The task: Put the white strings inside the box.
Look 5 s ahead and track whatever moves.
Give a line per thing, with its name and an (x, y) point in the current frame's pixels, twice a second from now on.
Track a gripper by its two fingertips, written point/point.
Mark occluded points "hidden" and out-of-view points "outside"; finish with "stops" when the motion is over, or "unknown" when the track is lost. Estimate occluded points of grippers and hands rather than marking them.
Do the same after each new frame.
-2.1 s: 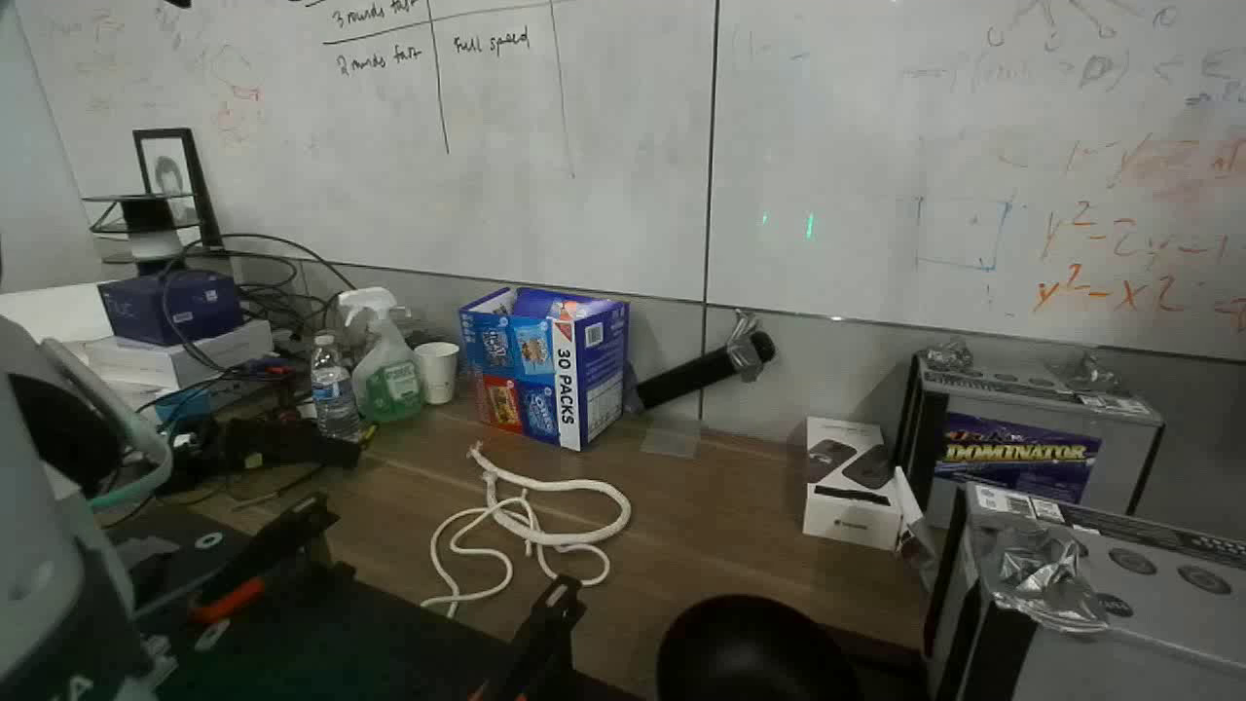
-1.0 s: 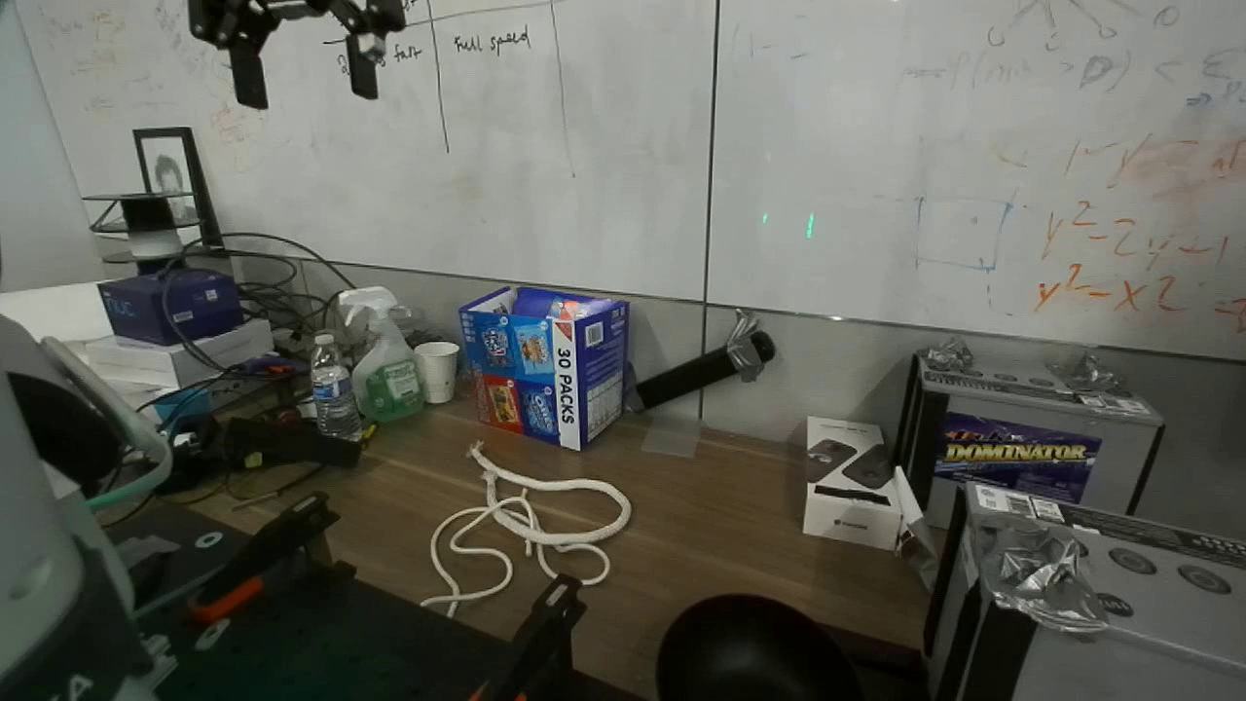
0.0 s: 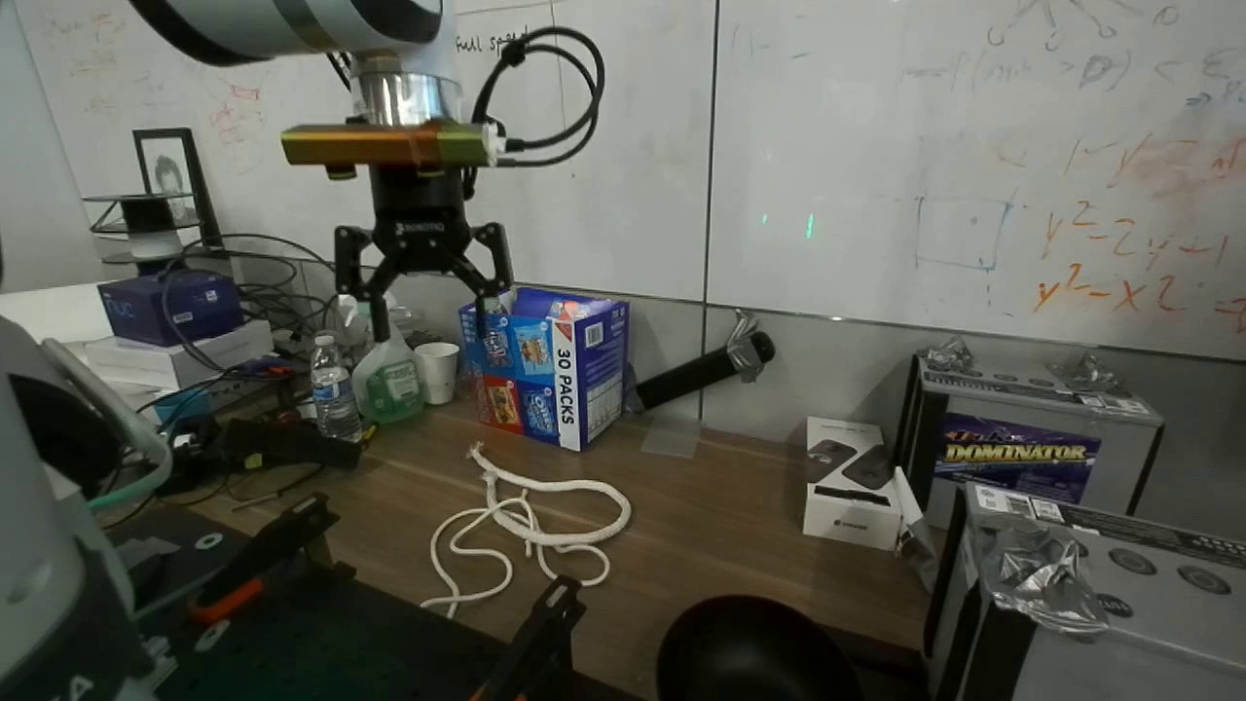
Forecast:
gripper: (482, 335)/(389, 340) (506, 409)/(418, 412) (510, 453)/(428, 457) (522, 477)/(448, 482) (541, 505)/(474, 513) (553, 518)/(491, 529) (555, 526)/(495, 541) (559, 525)/(501, 545) (559, 518)/(502, 541) (561, 516)/(504, 541) (553, 523)/(517, 539)

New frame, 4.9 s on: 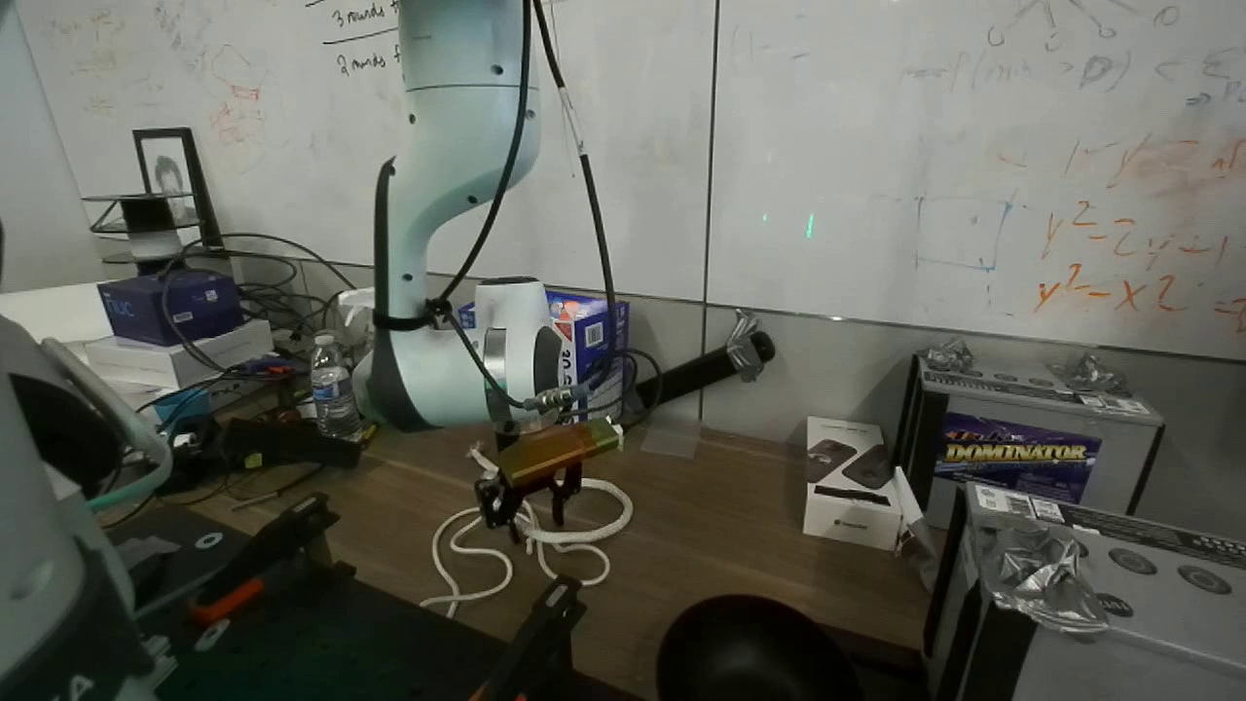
thick white rope: (555, 500) (562, 491) (559, 486) (545, 444) (535, 359) (524, 301) (533, 285) (539, 316) (543, 375) (538, 410) (521, 422)
thin white string: (508, 555) (508, 552) (504, 548) (492, 497) (486, 410) (492, 341) (491, 297) (494, 317) (495, 361) (491, 387) (491, 403)
gripper: (555, 522)/(514, 540) (542, 526)/(533, 530) (532, 515)/(525, 518) (516, 428)/(509, 431) (516, 302)/(509, 304) (510, 199)/(503, 200) (523, 155)/(517, 156) (553, 195)/(547, 195) (555, 271)/(550, 270) (553, 330)/(548, 329) (547, 386)/(542, 385)

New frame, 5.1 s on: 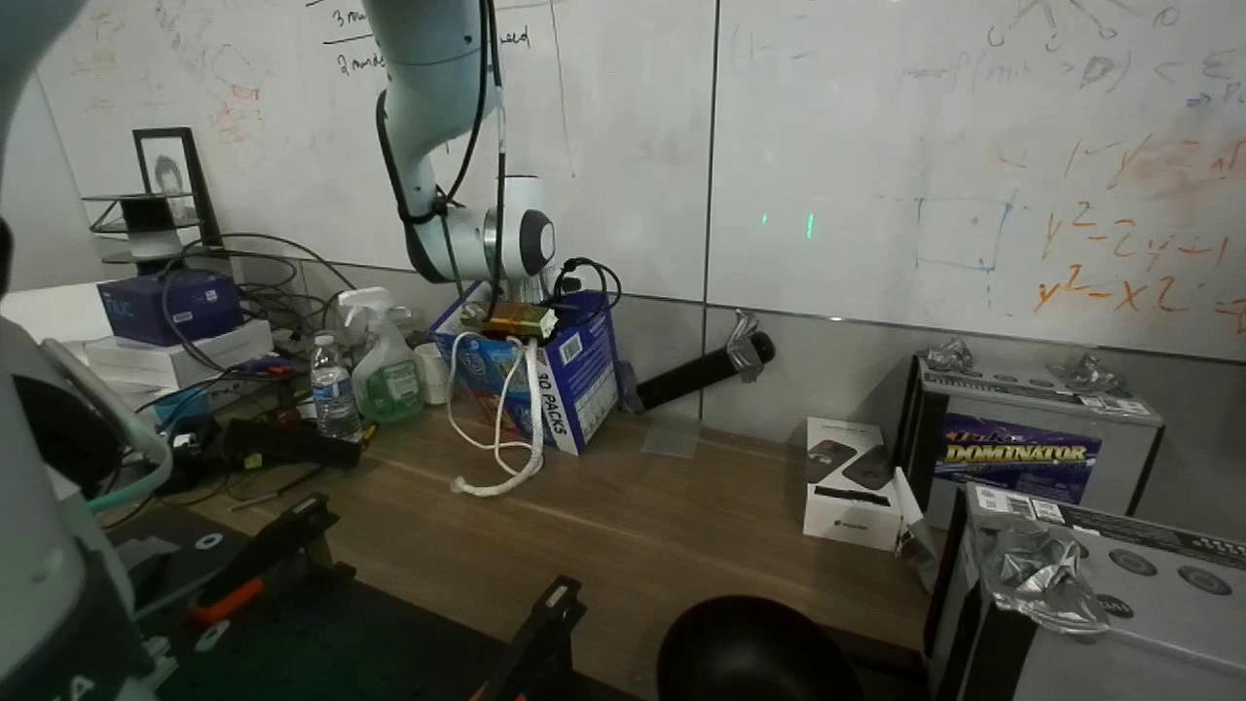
gripper: (545, 398)/(539, 397) (538, 395)/(532, 394) (544, 384)/(524, 382) (552, 361)/(510, 358) (550, 303)/(506, 303) (552, 249)/(504, 252) (562, 263)/(506, 266) (565, 322)/(502, 319) (561, 371)/(497, 361) (561, 405)/(497, 396) (567, 412)/(509, 400)

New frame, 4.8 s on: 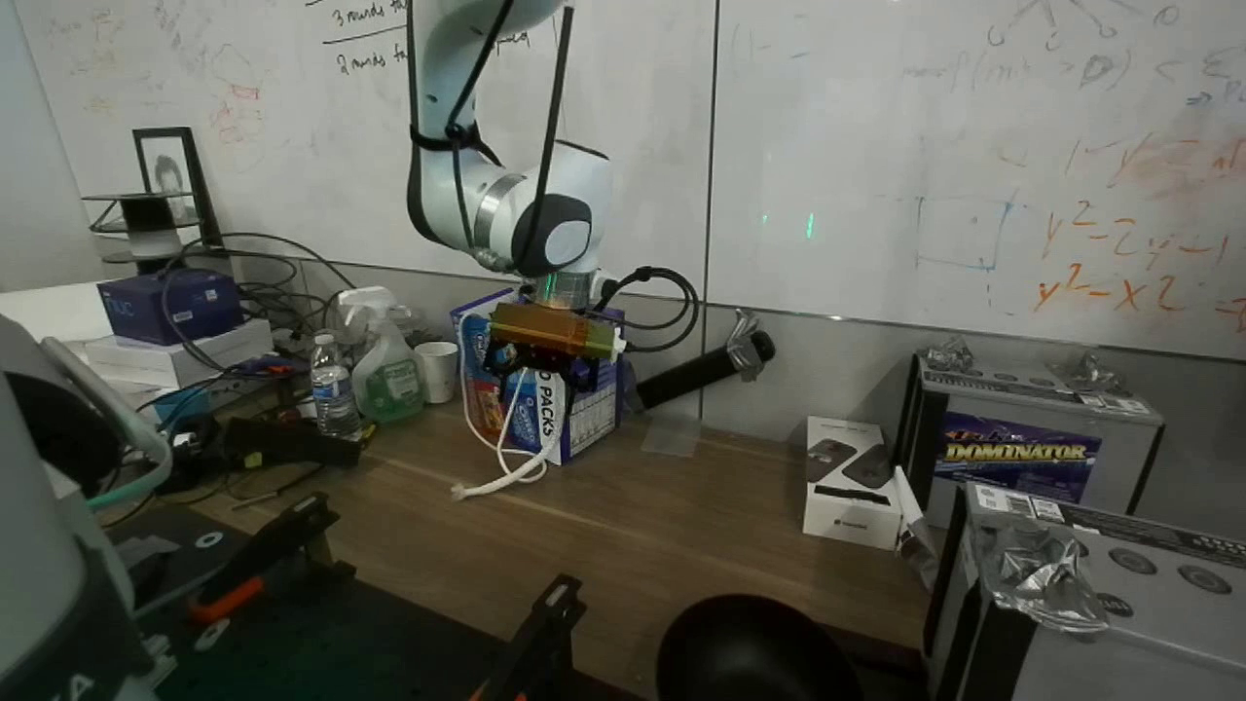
thick white rope: (530, 409) (530, 409) (530, 409) (531, 410) (529, 413) (518, 409) (486, 377) (465, 303) (494, 239) (549, 226) (565, 258)
gripper: (566, 411)/(505, 401) (576, 418)/(520, 404) (583, 418)/(527, 405) (576, 419)/(531, 410) (559, 420)/(547, 417) (550, 415)/(544, 414) (510, 360)/(503, 359) (469, 249)/(463, 246) (503, 183)/(497, 180) (543, 173)/(537, 171) (561, 222)/(555, 221)

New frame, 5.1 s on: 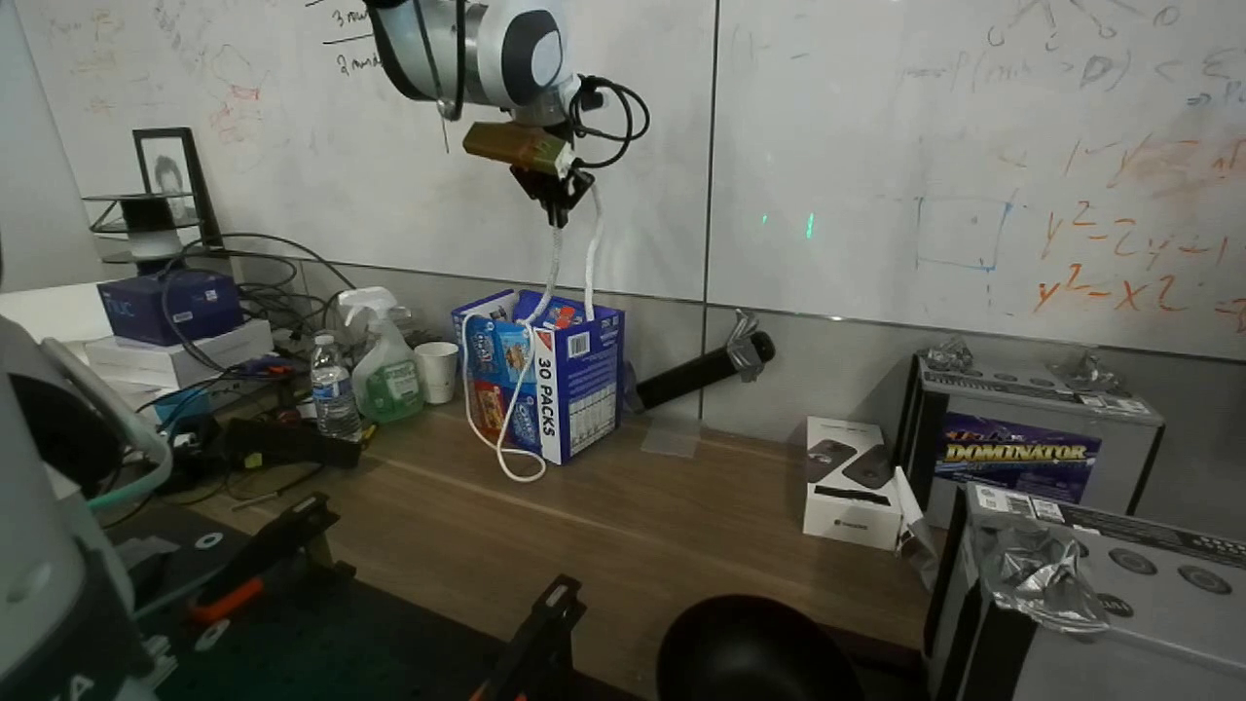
thick white rope: (567, 263) (565, 291) (545, 313) (541, 347) hidden hidden hidden hidden hidden hidden hidden
gripper: (562, 226)/(556, 225) (553, 254)/(548, 253) (529, 277)/(524, 276) (534, 286)/(514, 283) (546, 287)/(501, 279) (524, 319)/(472, 311) (506, 384)/(452, 373) (505, 443)/(450, 431) (513, 463)/(460, 451) (521, 465)/(470, 454) (532, 474)/(482, 464)

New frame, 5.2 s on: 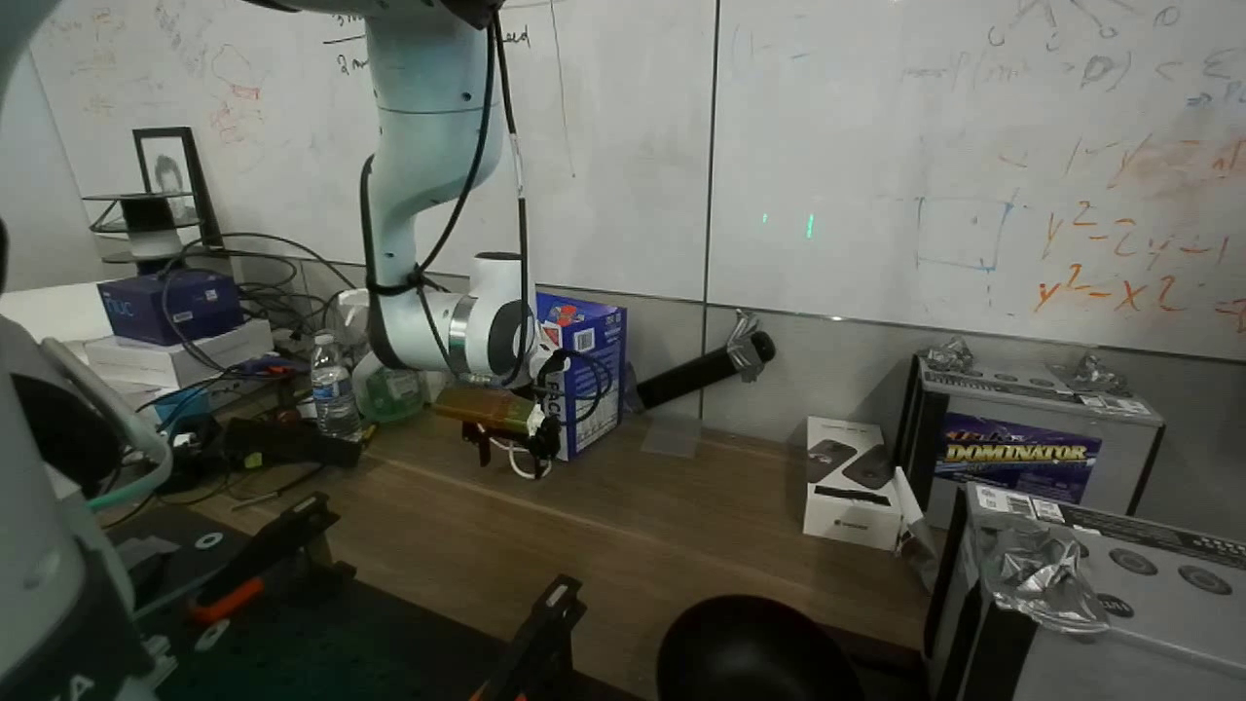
gripper: (538, 474)/(488, 464) (550, 472)/(501, 463) (559, 469)/(511, 460) (566, 464)/(518, 456) (574, 457)/(525, 451) (587, 455)/(539, 455) (590, 445)/(541, 449) (592, 438)/(546, 445) (584, 442)/(566, 446) (579, 428)/(578, 428) (569, 381)/(568, 381)

